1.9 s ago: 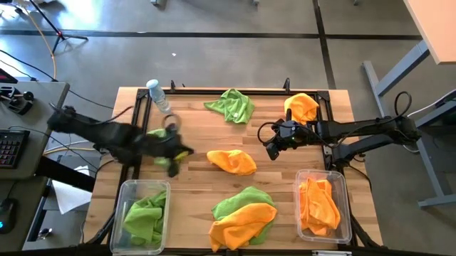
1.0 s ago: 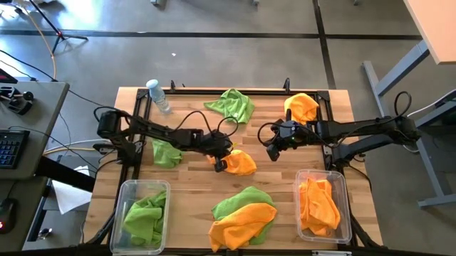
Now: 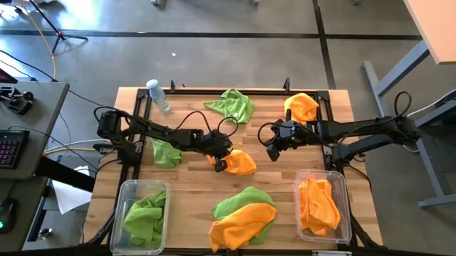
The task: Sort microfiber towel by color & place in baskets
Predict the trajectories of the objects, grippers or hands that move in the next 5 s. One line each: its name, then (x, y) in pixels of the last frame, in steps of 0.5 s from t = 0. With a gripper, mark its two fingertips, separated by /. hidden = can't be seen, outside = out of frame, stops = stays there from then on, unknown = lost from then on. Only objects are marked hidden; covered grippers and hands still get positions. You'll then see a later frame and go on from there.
orange microfiber towel: (233, 161) (233, 161) (233, 161) (233, 161) (234, 161) (236, 162) (237, 159) (234, 150) (235, 150) (243, 149) (251, 147)
robot's left gripper: (230, 154)/(230, 154) (230, 154)/(230, 154) (234, 152)/(234, 152) (237, 159)/(237, 159) (234, 156)/(235, 163) (228, 159)/(230, 165) (233, 150)/(233, 150) (227, 135)/(227, 135) (231, 141)/(231, 141) (232, 138)/(232, 138) (227, 139)/(227, 144)
robot's right gripper: (263, 145)/(263, 144) (263, 145)/(263, 144) (263, 145)/(264, 145) (264, 145)/(264, 145) (264, 145)/(264, 145) (264, 143)/(265, 143) (264, 144)/(264, 143) (246, 138)/(247, 134) (229, 145)/(232, 135) (229, 143)/(229, 142) (238, 144)/(238, 144)

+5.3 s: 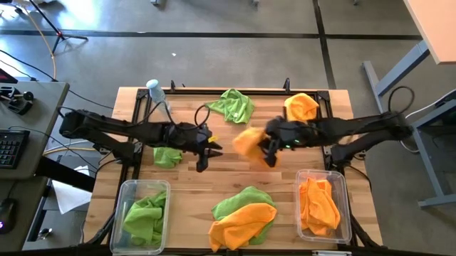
orange microfiber towel: (255, 146) (297, 169) (316, 200) (308, 223) (308, 208) (314, 208) (316, 209) (316, 209) (314, 210) (317, 207) (318, 205)
robot's left gripper: (222, 149)/(222, 153) (218, 157)/(218, 161) (219, 152)/(220, 155) (220, 149)/(220, 152) stops
robot's right gripper: (254, 143)/(254, 143) (300, 166)/(300, 166) (327, 205)/(327, 205) (319, 228)/(319, 228) (321, 201)/(321, 201) (311, 208)/(311, 208) (309, 207)/(310, 204) (316, 205)/(317, 199) (326, 200)/(328, 195) (334, 201)/(336, 190) (331, 201)/(333, 188)

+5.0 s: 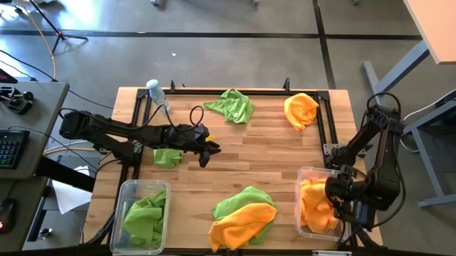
orange microfiber towel: (241, 225) (241, 225) (241, 225) (241, 225) (241, 225) (241, 225) (241, 226) (241, 228) (253, 227) (282, 224) (311, 222)
robot's left gripper: (219, 147)/(220, 150) (220, 147)/(220, 150) (209, 146)/(209, 146) (193, 149)/(193, 149) (189, 152)/(189, 152) stops
robot's right gripper: (331, 201)/(333, 188) (326, 194)/(326, 193) (294, 193)/(294, 192) (264, 193)/(264, 193) (247, 199)/(247, 199) (238, 212)/(238, 208) (231, 222)/(231, 212) (236, 224)/(235, 224) (244, 215)/(244, 214) (286, 187)/(286, 187) (329, 210)/(329, 210)

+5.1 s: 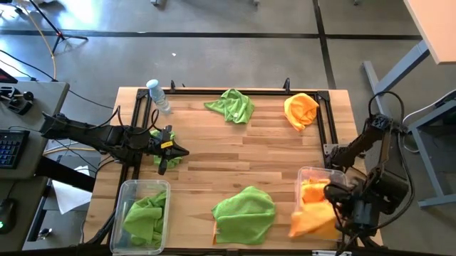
orange microfiber towel: (317, 221) (317, 215) (317, 208) stops
robot's left gripper: (189, 153)/(189, 153) (189, 152)/(189, 152) (189, 151)/(189, 151) (189, 151)/(189, 151) (189, 151)/(189, 151) (189, 151)/(189, 151) (189, 151)/(189, 151) (190, 149)/(190, 150) (197, 140)/(199, 145) (225, 123)/(228, 127) (238, 115)/(241, 118)
robot's right gripper: (342, 213)/(342, 213) (321, 192)/(321, 192) (317, 204)/(317, 204) (308, 206)/(308, 206) (309, 208)/(309, 205) (317, 207)/(318, 198) (293, 175)/(294, 173) (266, 154)/(267, 153) (269, 137)/(269, 137) (266, 129)/(266, 129) (275, 132)/(275, 132)

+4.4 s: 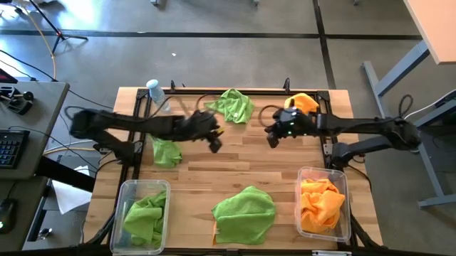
green microfiber towel: (232, 106) (232, 106) (234, 107) (234, 112) (233, 119) (223, 114) (205, 122) (186, 136) (171, 160) (169, 181) (156, 194)
robot's left gripper: (220, 127)/(223, 131) (239, 116)/(242, 120) (233, 110)/(237, 112) (226, 117)/(228, 118) (226, 123)/(226, 123) (222, 97)/(222, 97) (196, 89)/(196, 89) (176, 112)/(176, 112) (153, 135)/(153, 135) (141, 160)/(141, 160) (117, 208)/(117, 208)
robot's right gripper: (264, 130)/(264, 130) (275, 132)/(275, 132) (275, 132)/(275, 132) (275, 133)/(275, 133) (275, 132)/(275, 132) (276, 133)/(276, 133) (276, 132)/(276, 132) (275, 133)/(275, 133) (273, 142)/(273, 142) (273, 148)/(273, 148) (274, 148)/(274, 148)

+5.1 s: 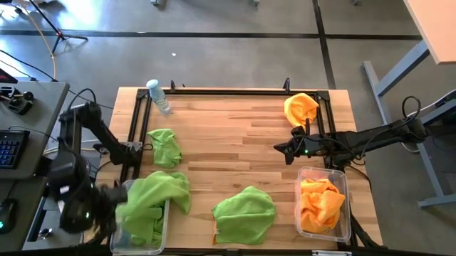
green microfiber towel: (153, 196) (150, 209) (154, 207) stops
robot's left gripper: (115, 223)/(115, 223) outside (136, 216)/(136, 216) (147, 212)/(147, 212) (154, 221)/(154, 221) (154, 215)/(154, 215) (148, 216)/(148, 221) (147, 211)/(147, 217) (160, 191)/(160, 197) (162, 179)/(162, 184) (163, 181)/(163, 183)
robot's right gripper: (274, 147)/(274, 147) (274, 146)/(274, 146) (272, 147)/(272, 147) (268, 150)/(268, 150) (268, 150)/(268, 150) (267, 151)/(267, 151) (267, 152)/(267, 152) (268, 151)/(268, 151) (268, 151)/(268, 151) (267, 152)/(267, 152) (267, 155)/(267, 155)

